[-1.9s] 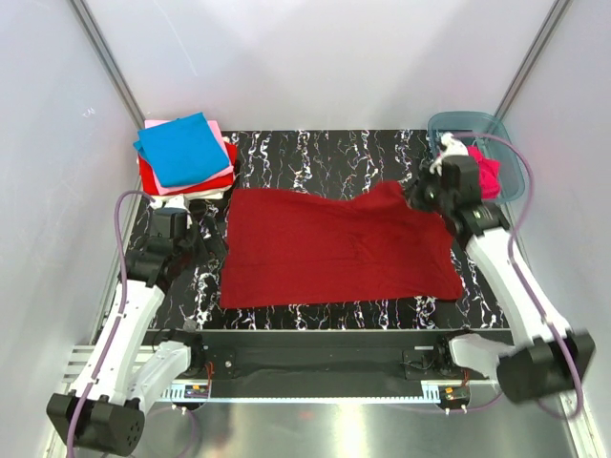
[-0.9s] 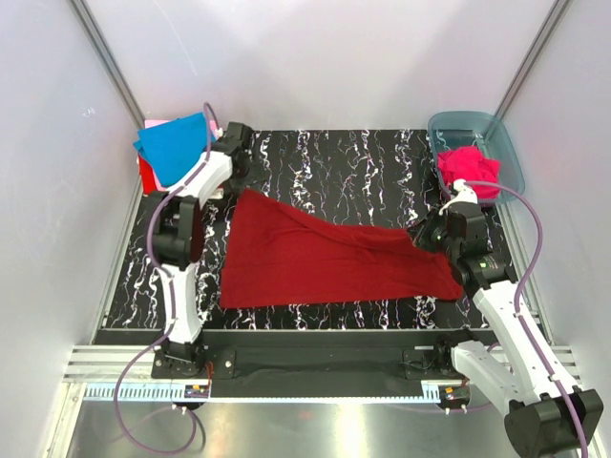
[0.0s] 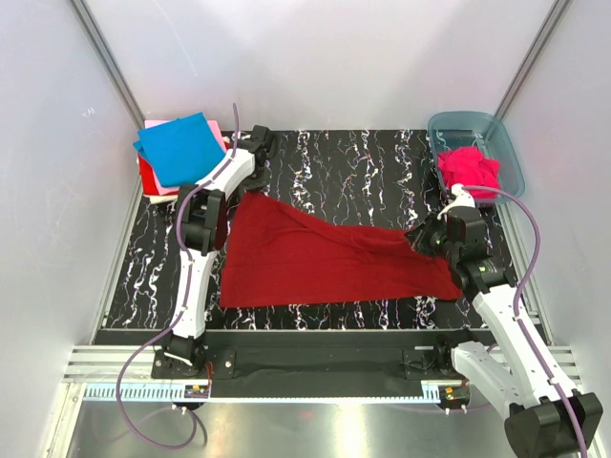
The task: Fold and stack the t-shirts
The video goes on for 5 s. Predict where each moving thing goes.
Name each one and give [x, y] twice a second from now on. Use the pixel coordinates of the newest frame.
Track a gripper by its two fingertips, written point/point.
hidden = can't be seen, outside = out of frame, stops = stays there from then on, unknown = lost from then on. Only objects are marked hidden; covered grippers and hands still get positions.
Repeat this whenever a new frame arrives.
dark red t-shirt: [329, 259] [330, 259] [334, 258] [340, 255] [342, 250] [342, 257] [340, 264] [340, 264] [335, 261] [310, 246] [315, 247]
robot's left gripper: [253, 191]/[255, 191] [252, 194]/[252, 194] [248, 194]/[248, 194] [237, 201]/[237, 201] [230, 204]/[230, 204] [225, 228]/[225, 228] [223, 244]/[225, 244] [214, 254]/[228, 251] [239, 257]/[250, 255] [253, 278]/[263, 277] [300, 306]/[307, 305]
robot's right gripper: [406, 235]/[406, 235] [409, 233]/[409, 233] [412, 208]/[412, 208] [414, 178]/[414, 178] [423, 163]/[423, 163] [440, 195]/[440, 195] [441, 231]/[443, 232] [435, 231]/[454, 253] [399, 243]/[413, 260] [361, 182]/[374, 195] [327, 158]/[337, 170]

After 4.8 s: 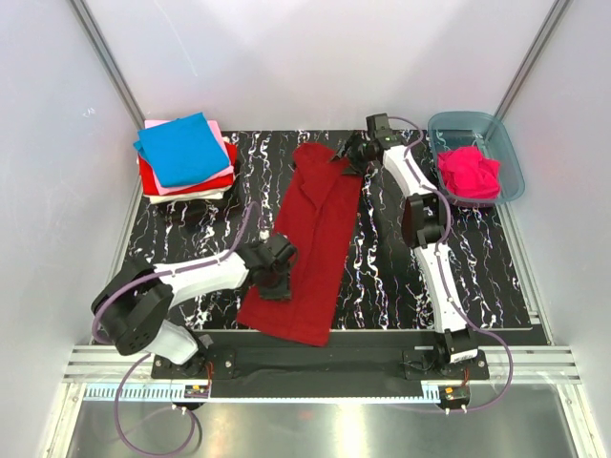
dark red t-shirt: [308, 246] [330, 249] [330, 249] [330, 249] [330, 249] [330, 249] [330, 249] [330, 249] [330, 249] [328, 241] [327, 219]
robot's left gripper: [281, 300]/[290, 300] [324, 312]/[331, 312] [298, 302]/[313, 301] [263, 327]/[277, 325] [269, 338]/[283, 337] [286, 337]/[298, 336] [291, 336]/[296, 335] [294, 334]/[294, 334] [294, 333]/[294, 333] [292, 323]/[292, 323] [286, 271]/[286, 271]
robot's right gripper: [330, 161]/[342, 173] [326, 149]/[335, 161] [335, 130]/[351, 147] [375, 209]/[397, 224] [375, 296]/[396, 311] [373, 301]/[395, 316] [373, 303]/[395, 317] [373, 322]/[385, 327] [376, 332]/[379, 333] [371, 315]/[371, 315] [367, 252]/[367, 252]

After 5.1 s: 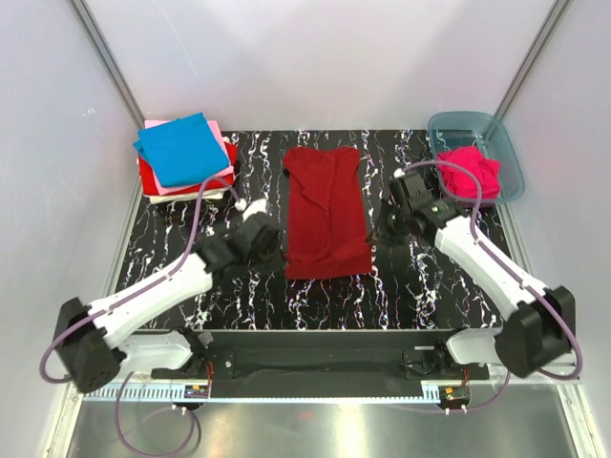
dark red t-shirt: [327, 214] [327, 213] [327, 210] [327, 209] [327, 209] [327, 209] [327, 209] [327, 210] [327, 215] [325, 244] [324, 242]
robot's left gripper: [286, 261]/[286, 261] [291, 235]/[291, 235] [295, 221]/[295, 221] [263, 193]/[291, 187] [270, 268]/[293, 263] [280, 267]/[301, 261] [289, 267]/[305, 262] [293, 266]/[304, 262] [300, 270]/[300, 270] [299, 302]/[299, 302] [287, 289]/[288, 289]
robot's right gripper: [368, 243]/[368, 243] [368, 232]/[368, 232] [365, 215]/[370, 218] [366, 191]/[385, 202] [373, 264]/[388, 274] [370, 265]/[382, 274] [371, 262]/[378, 267] [366, 263]/[373, 266] [371, 268]/[371, 268] [371, 286]/[371, 286] [374, 274]/[374, 274]

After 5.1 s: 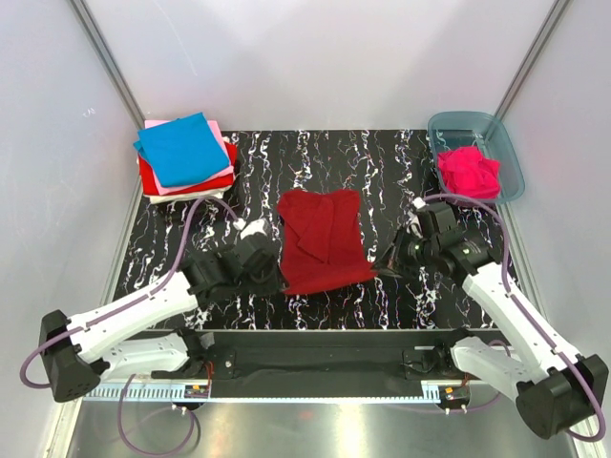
dark red t-shirt: [324, 241] [322, 231] [322, 223] [322, 221] [322, 221] [313, 214] [293, 198] [273, 178] [253, 145] [202, 134] [198, 140]
robot's left gripper: [286, 284]/[287, 284] [281, 243]/[282, 242] [274, 191]/[291, 184] [264, 203]/[283, 196] [264, 225]/[285, 218] [293, 216]/[301, 213] [301, 182]/[301, 182] [267, 151]/[267, 151] [242, 115]/[243, 114] [187, 105]/[187, 104] [174, 114]/[174, 114]
robot's right gripper: [373, 269]/[373, 269] [368, 231]/[368, 231] [348, 153]/[364, 162] [361, 199]/[377, 209] [362, 248]/[376, 257] [359, 241]/[373, 248] [361, 244]/[373, 251] stops

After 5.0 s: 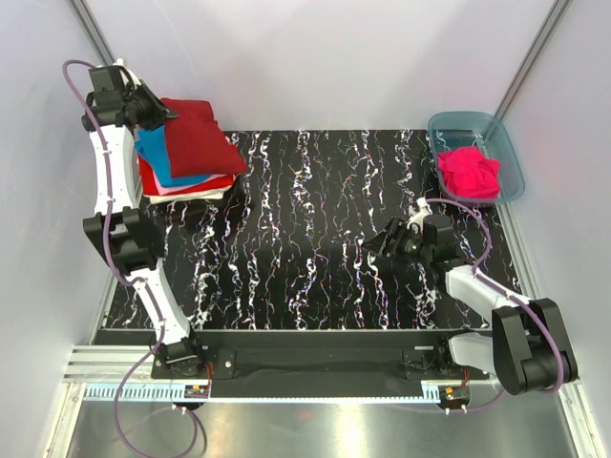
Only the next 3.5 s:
dark red t-shirt: [198, 140] [189, 145] [183, 150] [180, 153] stops
robot's left gripper: [174, 114]/[174, 114] [156, 124]/[156, 123] [144, 142]/[144, 142] [138, 161]/[155, 143] [129, 159]/[150, 135] [139, 175]/[160, 149] [198, 244]/[227, 231] [205, 246]/[235, 240]

